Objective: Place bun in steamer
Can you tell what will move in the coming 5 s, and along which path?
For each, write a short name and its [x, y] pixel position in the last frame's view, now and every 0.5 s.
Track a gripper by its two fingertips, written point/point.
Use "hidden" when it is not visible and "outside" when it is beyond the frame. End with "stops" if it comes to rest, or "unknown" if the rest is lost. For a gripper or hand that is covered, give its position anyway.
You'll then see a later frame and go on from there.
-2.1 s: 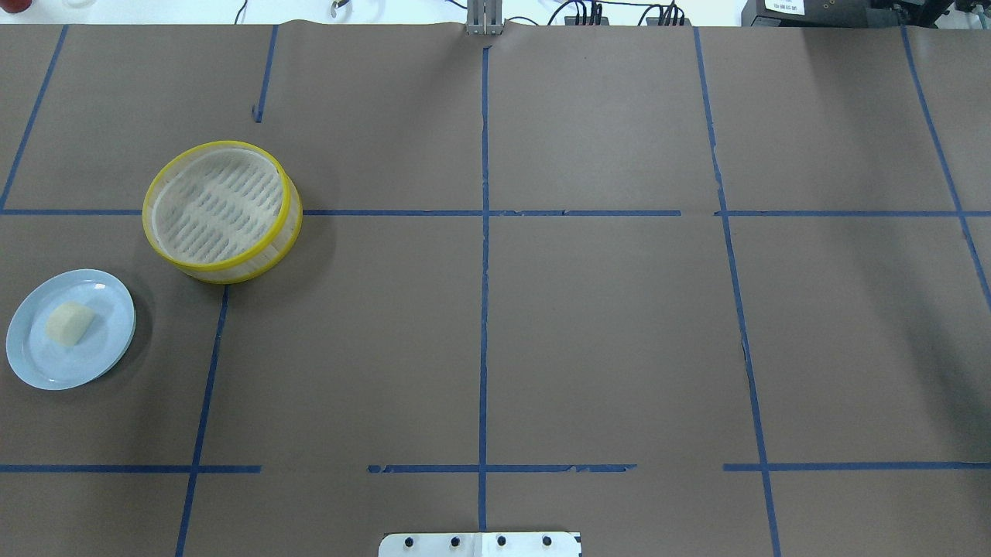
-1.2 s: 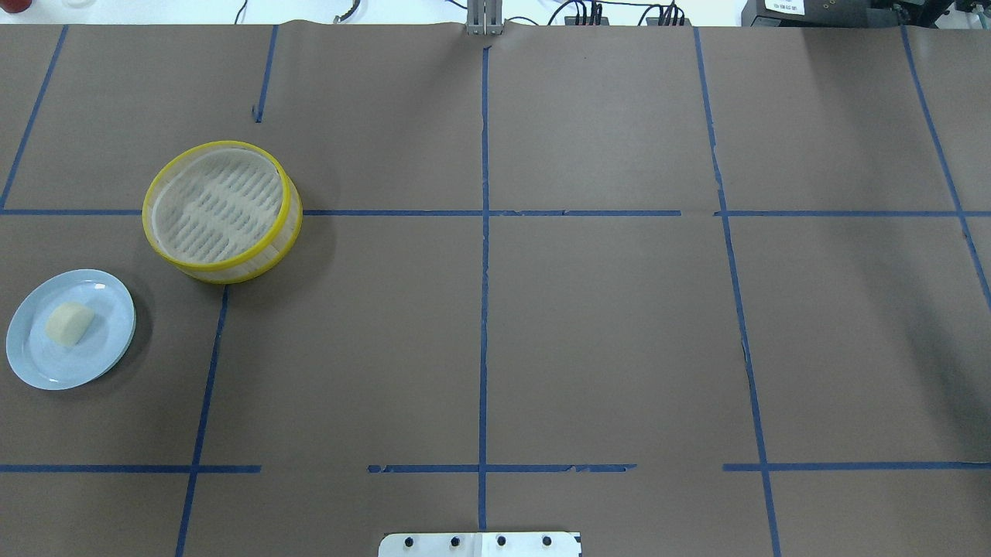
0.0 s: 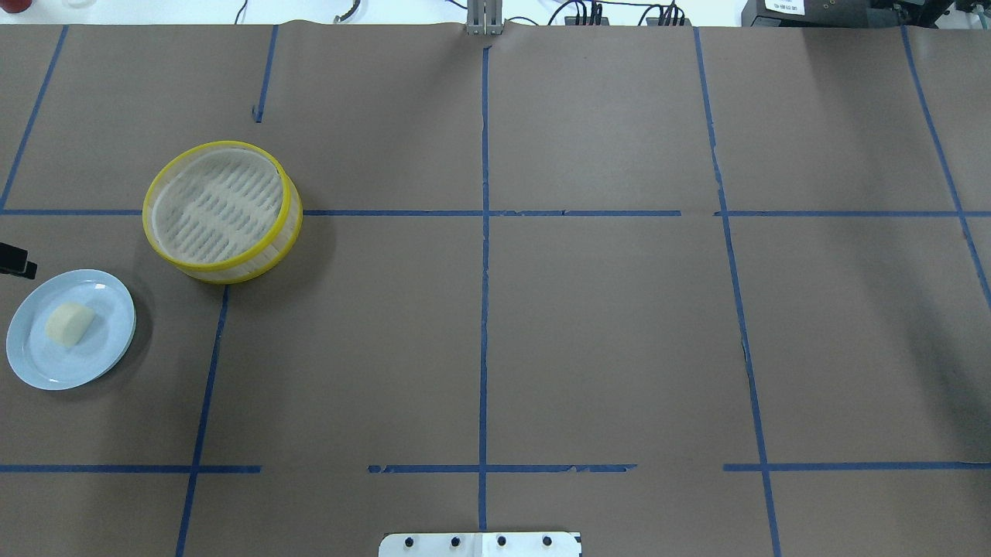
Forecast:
robot's left gripper: outside/[28, 270] outside/[55, 306] [24, 322]/[82, 321] [30, 315]/[88, 315] [38, 314]/[89, 313] [41, 315]/[89, 314] [45, 317]/[88, 317] [59, 319]/[79, 319] stops

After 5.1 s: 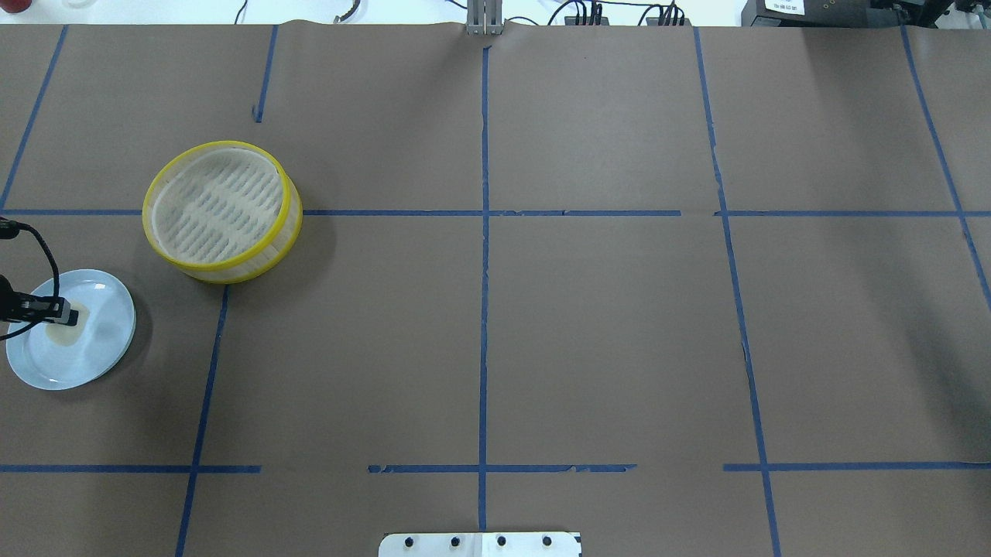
white bun: [67, 323] [50, 310] [16, 263] [7, 207] [34, 169] [145, 190] [201, 205] [209, 205] [217, 206] stops
robot's left gripper: [61, 317]/[72, 317] [52, 311]/[64, 311] outside/[5, 266] outside [46, 156]/[63, 157] [176, 187]/[190, 187] [203, 198]/[217, 197] [210, 199]/[223, 199] [204, 198]/[224, 198] [183, 195]/[239, 195] [183, 180]/[241, 180]

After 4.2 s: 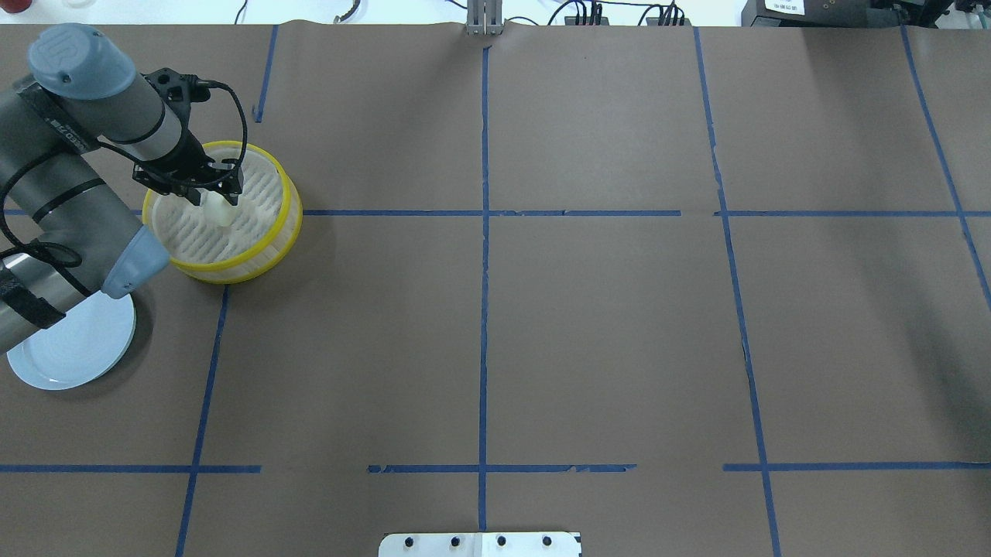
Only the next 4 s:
robot's left gripper: [199, 198]/[229, 198] [183, 194]/[241, 193] [173, 168]/[233, 167] [58, 112]/[129, 122] outside outside outside outside outside

